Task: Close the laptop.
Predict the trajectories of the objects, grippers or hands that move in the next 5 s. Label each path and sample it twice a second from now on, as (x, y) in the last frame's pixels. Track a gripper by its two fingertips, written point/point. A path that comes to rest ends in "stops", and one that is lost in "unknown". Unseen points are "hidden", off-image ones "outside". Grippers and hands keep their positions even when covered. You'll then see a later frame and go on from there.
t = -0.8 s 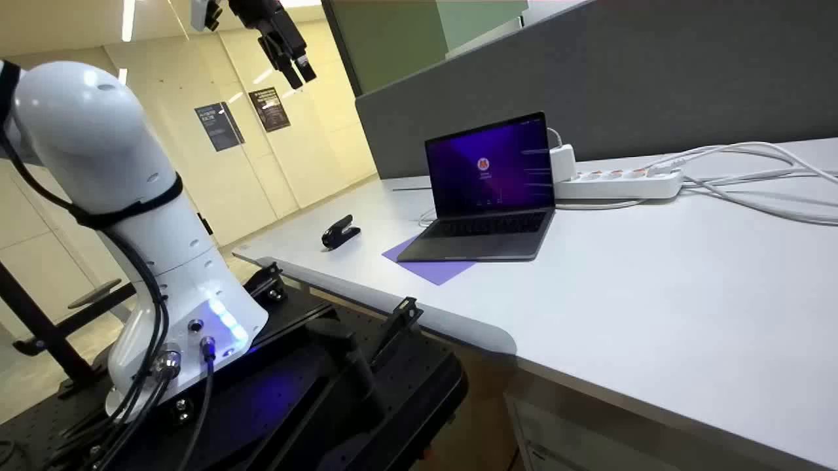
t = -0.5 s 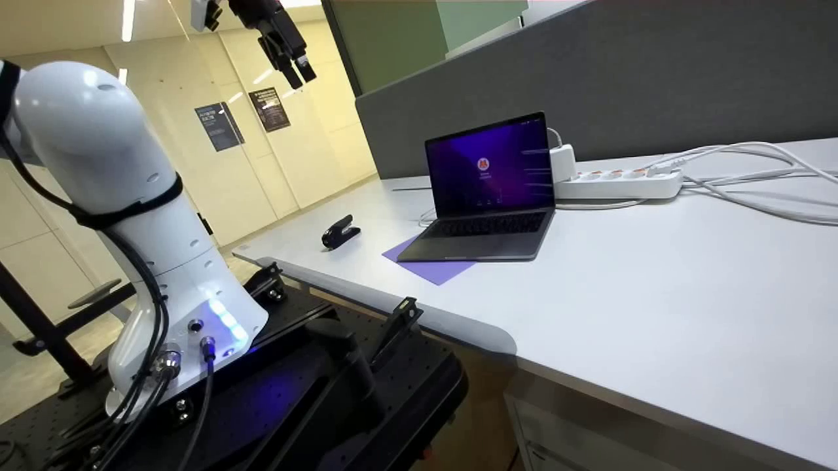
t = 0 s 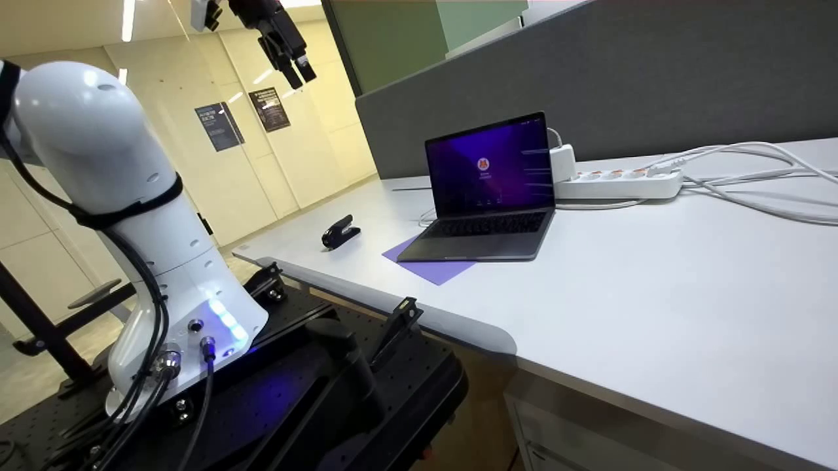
black two-finger gripper: (297, 86)/(312, 79) (302, 84)/(318, 75) (321, 79)/(351, 73) (326, 74)/(366, 72) (340, 73)/(381, 68) (386, 80)/(427, 69) (429, 85)/(470, 70) (453, 86)/(495, 71) (461, 101)/(502, 88) (462, 109)/(502, 97) (467, 119)/(506, 107)

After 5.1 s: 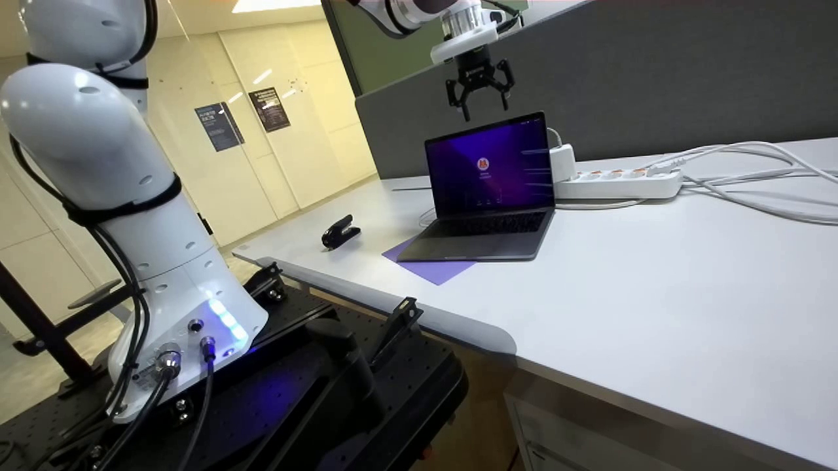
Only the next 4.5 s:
gray laptop: (484, 191) (484, 191) (483, 193) (482, 195) (480, 202) (478, 217) (477, 232) stops
black two-finger gripper: (467, 120)/(507, 109) (464, 131)/(503, 122) (453, 140)/(492, 132) (441, 148)/(480, 141) (431, 159)/(470, 154) (437, 184)/(476, 180) (442, 209)/(481, 211) (447, 229)/(486, 234) (449, 238)/(488, 243) (450, 245)/(488, 249)

